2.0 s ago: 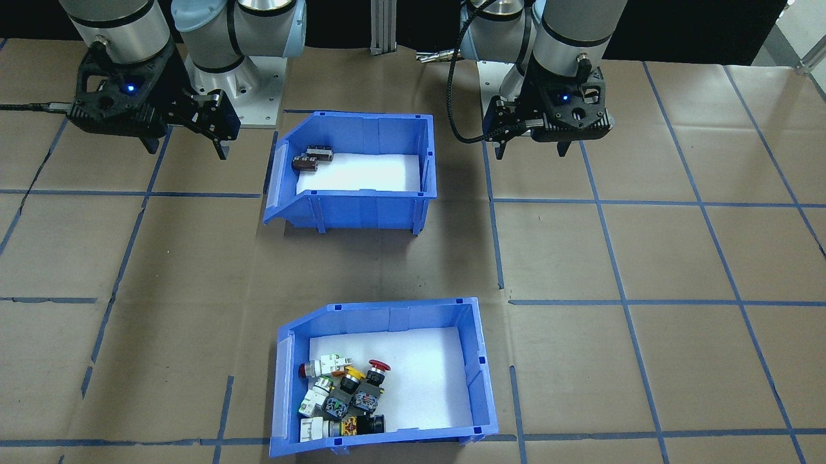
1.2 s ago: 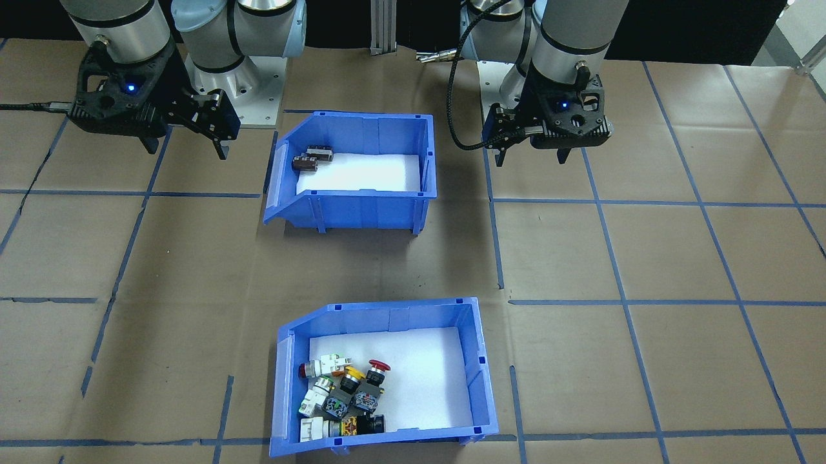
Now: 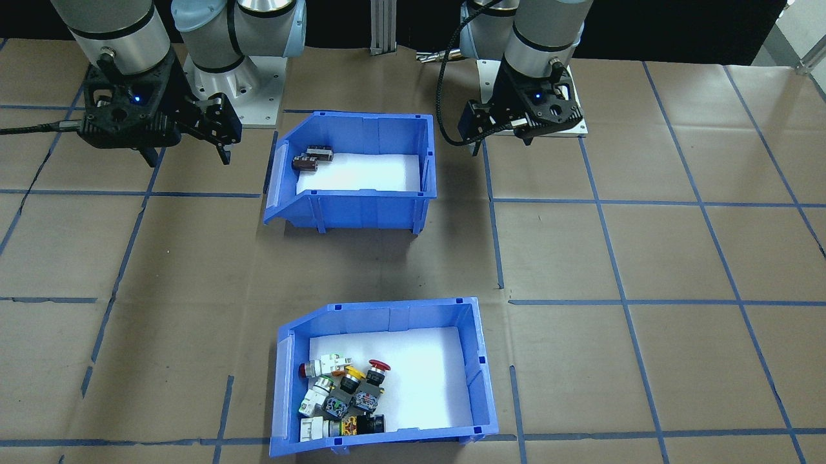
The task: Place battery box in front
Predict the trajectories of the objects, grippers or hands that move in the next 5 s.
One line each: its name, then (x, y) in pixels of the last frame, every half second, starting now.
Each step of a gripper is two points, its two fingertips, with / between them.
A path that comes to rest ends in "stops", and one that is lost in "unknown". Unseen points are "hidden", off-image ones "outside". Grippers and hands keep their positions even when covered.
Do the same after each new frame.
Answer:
blue bin with dark batteries: (354, 171) (354, 171) (354, 171) (354, 171) (354, 171) (356, 174) (360, 178) (365, 181) (373, 183) (402, 209) (434, 238)
blue bin with colourful push buttons: (383, 374) (383, 374) (383, 374) (383, 374) (383, 374) (383, 374) (383, 374) (379, 377) (359, 390) (264, 369) (158, 343)
left gripper: (154, 166)/(227, 164) (220, 217)/(257, 222) (286, 269)/(287, 281) (342, 301)/(332, 317) (390, 318)/(388, 336) (407, 329)/(407, 345) (407, 338)/(407, 349) (402, 344)/(402, 351) (382, 341)/(382, 348) (278, 315)/(277, 322) (162, 286)/(159, 292)
right gripper: (474, 155)/(528, 144) (441, 140)/(477, 126) (408, 125)/(425, 107) (392, 122)/(399, 103) (388, 127)/(392, 109) (384, 130)/(386, 116) (378, 132)/(380, 123) (376, 133)/(377, 128) (384, 131)/(384, 125) (409, 158)/(410, 152) (437, 189)/(439, 184)

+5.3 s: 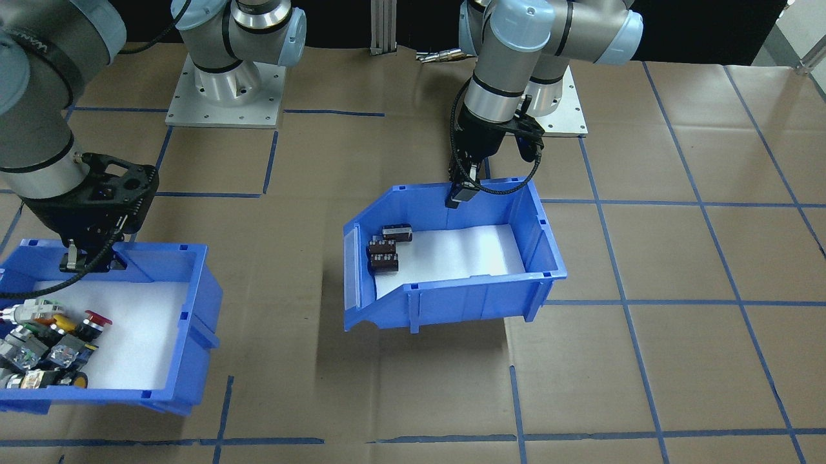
blue bin with dark batteries: (453, 255) (417, 293) (381, 331) (357, 358) (364, 359) stops
blue bin with colourful push buttons: (97, 327) (100, 302) (103, 277) (109, 255) (121, 242) (143, 229) (181, 215) (219, 200) (256, 195) (293, 193) (316, 193)
left gripper: (94, 269)/(90, 275) (100, 245)/(97, 250) (107, 221)/(104, 226) (115, 200)/(112, 205) (128, 188)/(125, 193) (151, 176)/(148, 181) (189, 164)/(187, 169) (228, 152)/(226, 157) (265, 147)/(265, 152) (303, 145)/(303, 150) (325, 145)/(325, 152)
right gripper: (453, 208)/(456, 202) (425, 244)/(428, 238) (397, 280)/(399, 275) (377, 306)/(380, 300) (379, 310)/(382, 299) (392, 297)/(405, 285) (424, 260)/(461, 248) (456, 222)/(518, 212) (477, 190)/(546, 186) (494, 160)/(563, 166) (505, 145)/(572, 155)

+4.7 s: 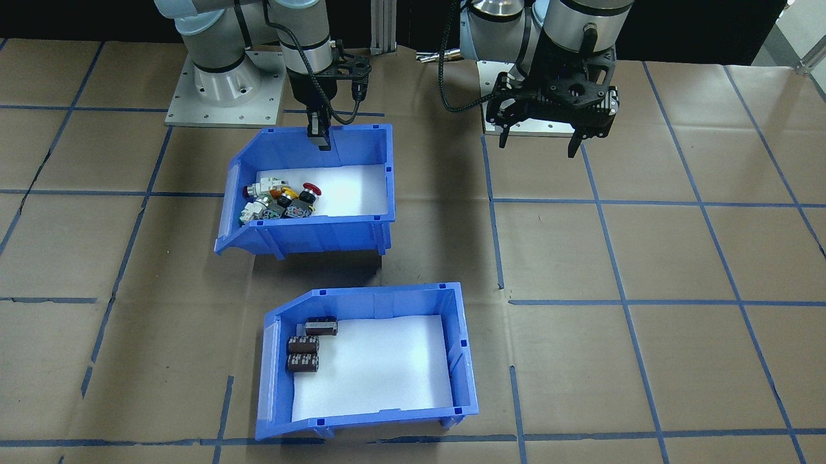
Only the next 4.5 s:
blue bin with colourful push buttons: (311, 192) (321, 194) (332, 196) (342, 197) stops
left gripper: (321, 144)/(321, 150) (328, 146)/(328, 154) (335, 147)/(334, 158) (342, 148)/(340, 162) (325, 125)/(320, 147) (253, 134)/(282, 134) (179, 156)/(245, 135) (161, 170)/(230, 165) (146, 182)/(217, 191) (146, 182)/(217, 191)
right gripper: (502, 146)/(570, 156) (507, 143)/(574, 153) (512, 141)/(577, 151) (518, 139)/(581, 148) (516, 146)/(579, 155) stops

